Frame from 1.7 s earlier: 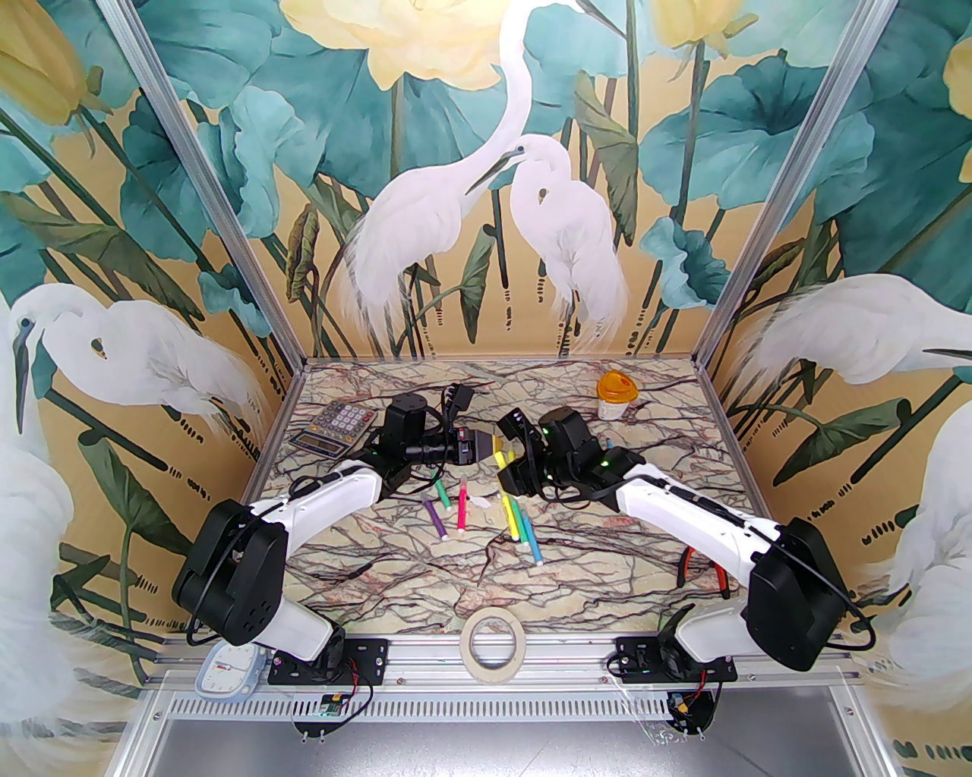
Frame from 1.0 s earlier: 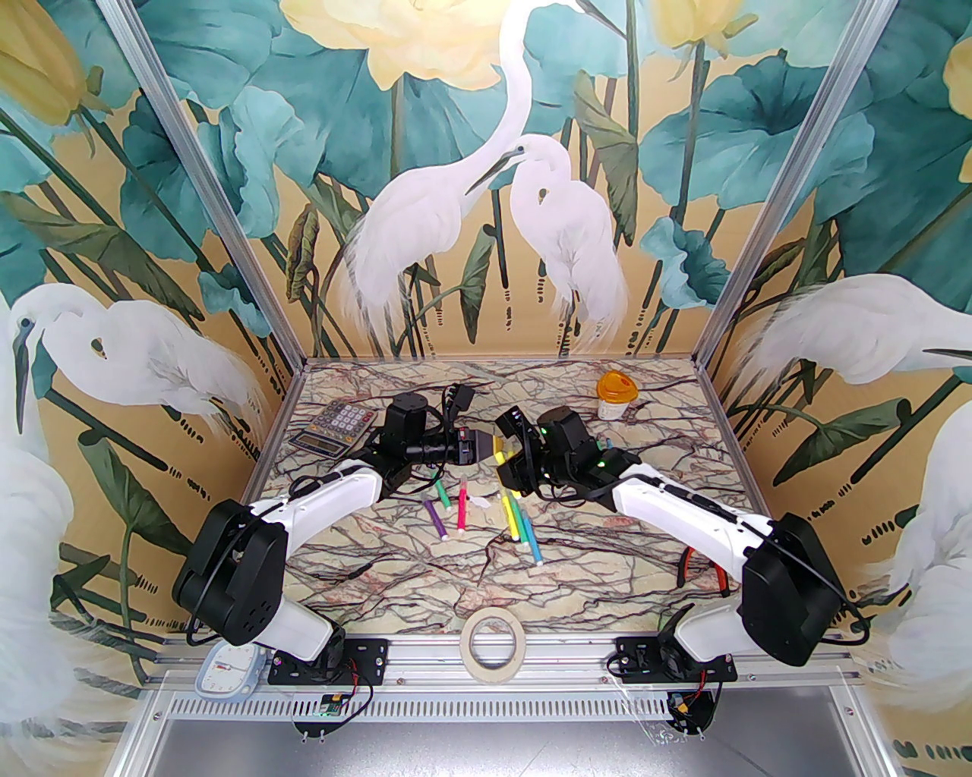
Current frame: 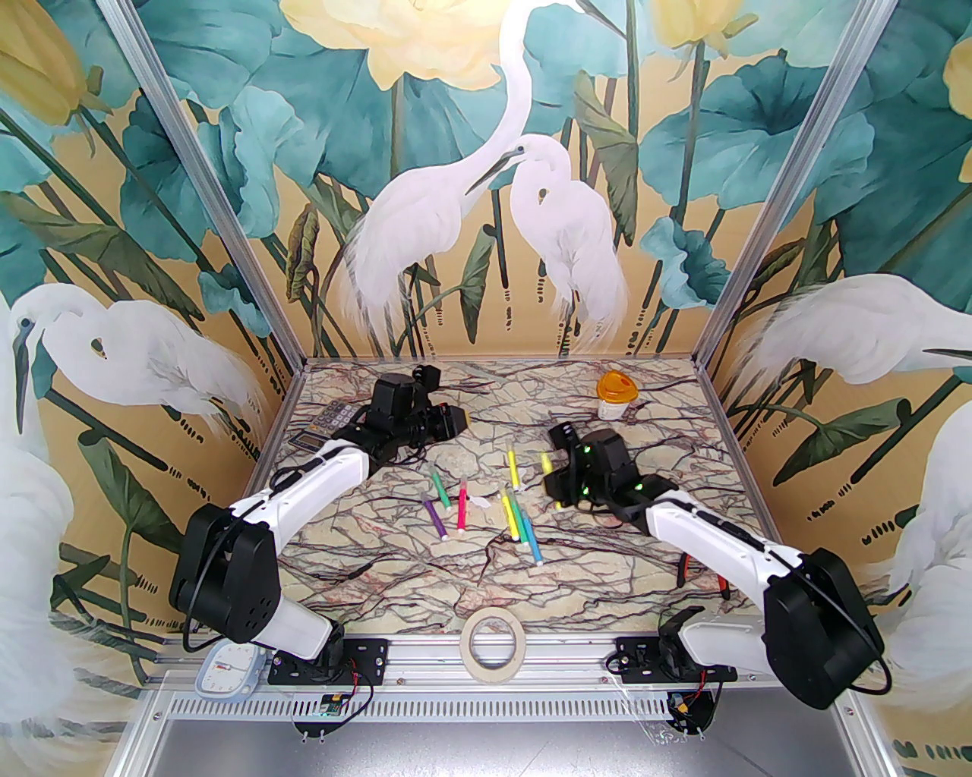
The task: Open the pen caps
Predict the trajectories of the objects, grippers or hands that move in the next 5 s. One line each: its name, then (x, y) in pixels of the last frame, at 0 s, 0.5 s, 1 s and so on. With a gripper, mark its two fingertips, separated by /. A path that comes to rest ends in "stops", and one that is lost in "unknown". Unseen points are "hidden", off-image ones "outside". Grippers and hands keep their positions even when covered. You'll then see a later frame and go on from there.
yellow highlighter: (551, 480) (577, 464) (589, 459) stops
left gripper: (469, 416)/(469, 420) (438, 430)/(436, 433) (422, 439)/(418, 441) (416, 445)/(412, 446) (412, 448)/(407, 449) (416, 448)/(403, 451) (425, 446)/(418, 453) (427, 458)/(425, 467) stops
right gripper: (548, 486)/(554, 484) (573, 466)/(580, 466) (584, 459)/(592, 459) (586, 460)/(594, 460) (585, 463)/(592, 463) (582, 463)/(597, 463) (562, 469)/(576, 467) (536, 487)/(550, 484) (524, 523)/(538, 518) (522, 542)/(537, 537) (526, 541)/(539, 537)

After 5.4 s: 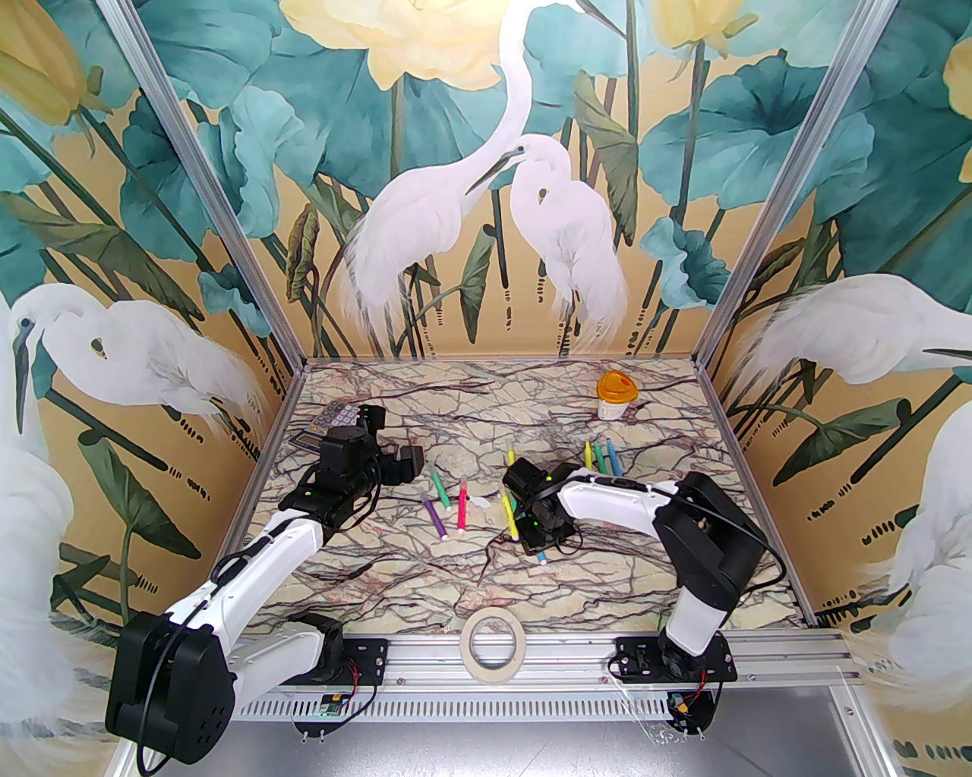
blue highlighter: (535, 536) (537, 528) (536, 504) (520, 473) (503, 474) stops
clear pen cap: hidden hidden hidden (511, 448) (491, 446) stops
left gripper: (425, 458)/(424, 467) (429, 457)/(428, 466) (440, 453)/(440, 462) (466, 446)/(466, 456) (486, 446)/(486, 456) stops
right gripper: (532, 539)/(539, 536) (533, 532)/(541, 529) (532, 512)/(539, 509) (520, 487)/(526, 483) (504, 486)/(510, 483) (500, 487)/(506, 484) stops

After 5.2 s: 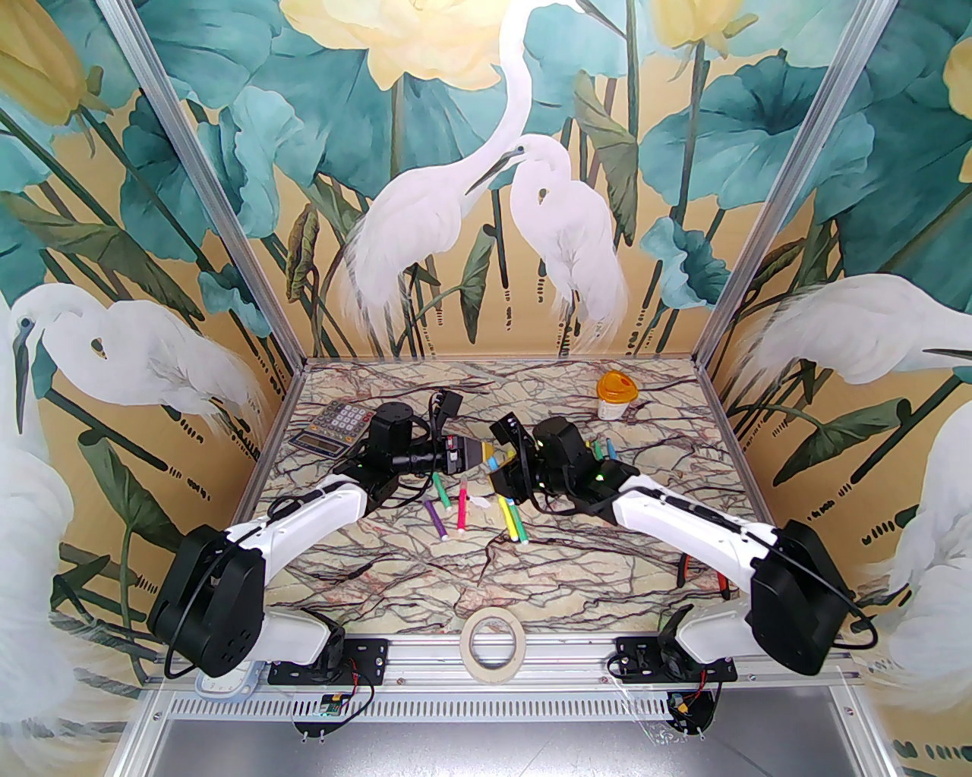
blue highlighter: (501, 481) (512, 478) (524, 489) (538, 496) (560, 473) (574, 456) stops
clear pen cap: (488, 452) (491, 452) (475, 432) (461, 413) (456, 410) hidden hidden hidden hidden hidden (415, 457)
left gripper: (492, 449)/(492, 454) (497, 449)/(497, 454) (480, 429)/(480, 433) (465, 411)/(465, 415) (449, 417)/(448, 421) (432, 435)/(429, 437) (426, 443)/(422, 446) (421, 452)/(416, 454) (423, 452)/(415, 454) (429, 447)/(418, 451) (434, 445)/(426, 451)
right gripper: (497, 484)/(503, 481) (507, 486)/(513, 483) (519, 495)/(525, 492) (532, 501)/(538, 498) (557, 479)/(563, 476) (570, 461)/(578, 460) (571, 461)/(579, 461) (573, 461)/(580, 461) (571, 461)/(582, 461) (567, 460)/(582, 460) (550, 459)/(563, 458)

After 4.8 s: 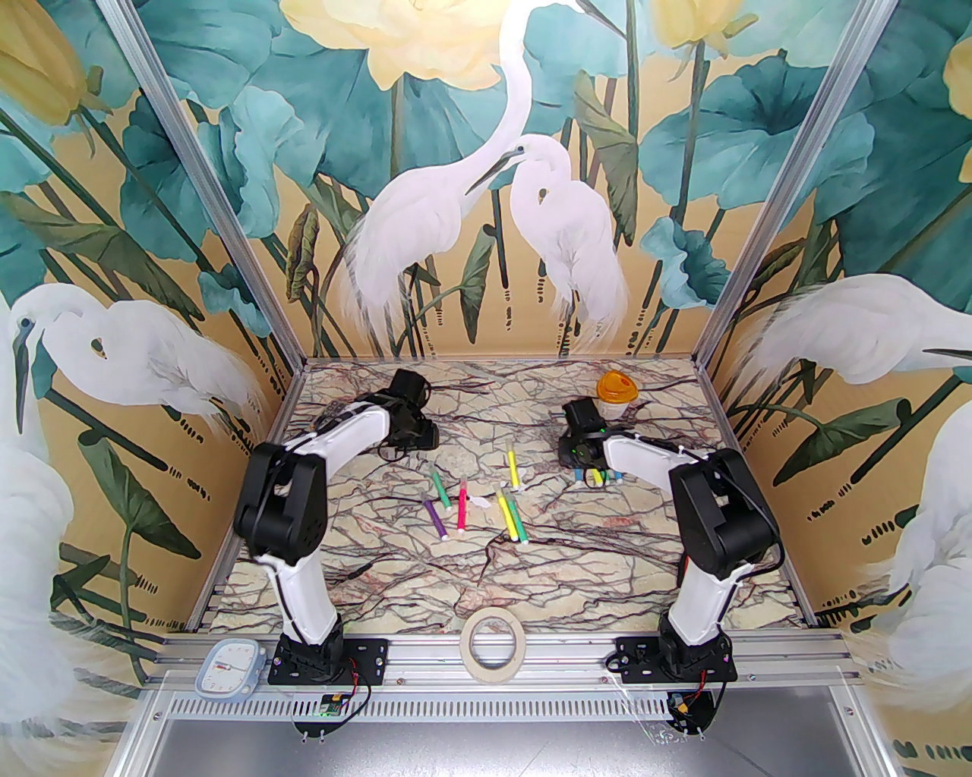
yellow highlighter: (513, 467) (513, 467) (514, 467) (515, 467) (516, 467) (517, 469) (510, 461) (494, 458) (489, 464) stops
clear pen cap: (510, 448) hidden hidden hidden hidden (510, 448) (500, 438) (482, 432) (478, 439) stops
left gripper: (434, 439)/(425, 445) (432, 454)/(427, 462) (430, 464)/(428, 474) (430, 464)/(428, 474) (432, 462)/(431, 471) (445, 455)/(443, 464) (463, 445)/(463, 455) (479, 435)/(479, 447) stops
right gripper: (563, 458)/(577, 457) (529, 460)/(543, 459) (508, 465)/(521, 463) (510, 467)/(520, 465) (512, 469)/(519, 466) (513, 471)/(521, 468) (509, 469)/(516, 466) (499, 470)/(505, 467) (492, 475)/(498, 472) stops

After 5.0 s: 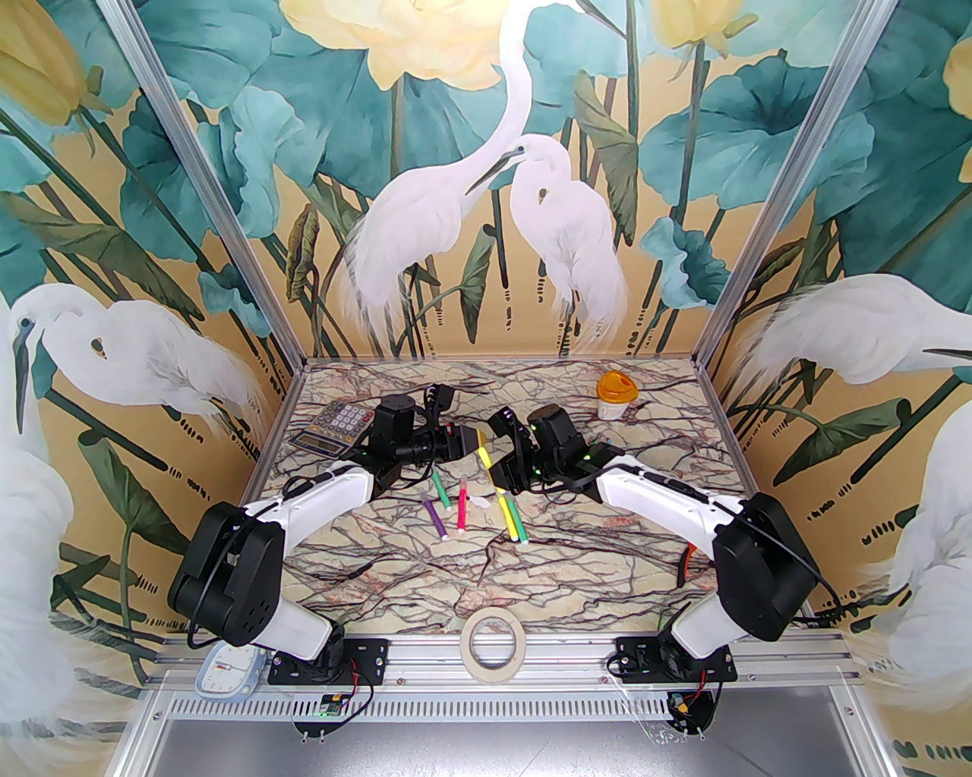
yellow highlighter: (489, 464) (490, 465) (494, 470) (515, 482) (546, 467) (561, 457) stops
left gripper: (483, 437)/(483, 442) (484, 437)/(484, 442) (487, 438)/(487, 442) (477, 423)/(477, 428) (453, 426)/(451, 429) (439, 439)/(435, 442) (436, 445)/(431, 448) (433, 449)/(428, 451) (439, 449)/(425, 452) (444, 453)/(436, 459) (446, 458)/(444, 467)
right gripper: (492, 475)/(498, 472) (491, 475)/(497, 472) (494, 478)/(500, 475) (513, 488)/(519, 485) (543, 476)/(550, 474) (557, 463)/(564, 462) (559, 466)/(566, 464) (559, 467)/(566, 466) (556, 467)/(571, 466) (533, 480)/(547, 478) (514, 493)/(528, 490)

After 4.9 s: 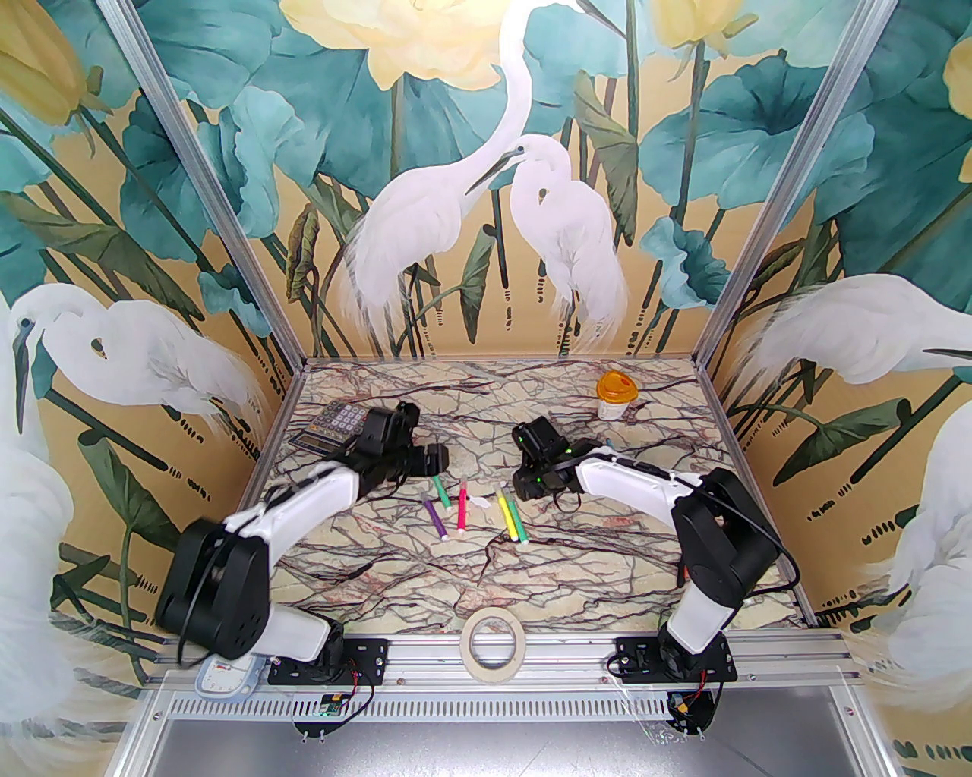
green highlighter: (516, 517) (516, 517) (516, 517) (516, 517) (518, 517) (516, 506) (514, 494) (512, 483) (506, 483) (501, 484) (495, 484)
left gripper: (448, 455)/(445, 464) (440, 470)/(438, 479) (433, 484)/(431, 493) (433, 486)/(431, 495) (433, 486)/(431, 495) (442, 480)/(441, 489) (452, 474)/(451, 484) (462, 467)/(460, 478) (471, 462)/(470, 473) (480, 457)/(479, 468) (489, 452)/(489, 463)
right gripper: (515, 490)/(528, 487) (513, 505)/(526, 501) (510, 519)/(524, 514) (510, 521)/(524, 516) (513, 519)/(521, 516) (512, 508)/(519, 505) (511, 497)/(518, 494) (510, 486)/(516, 483) (506, 487)/(512, 484) (501, 489)/(507, 486) (497, 490)/(503, 487)

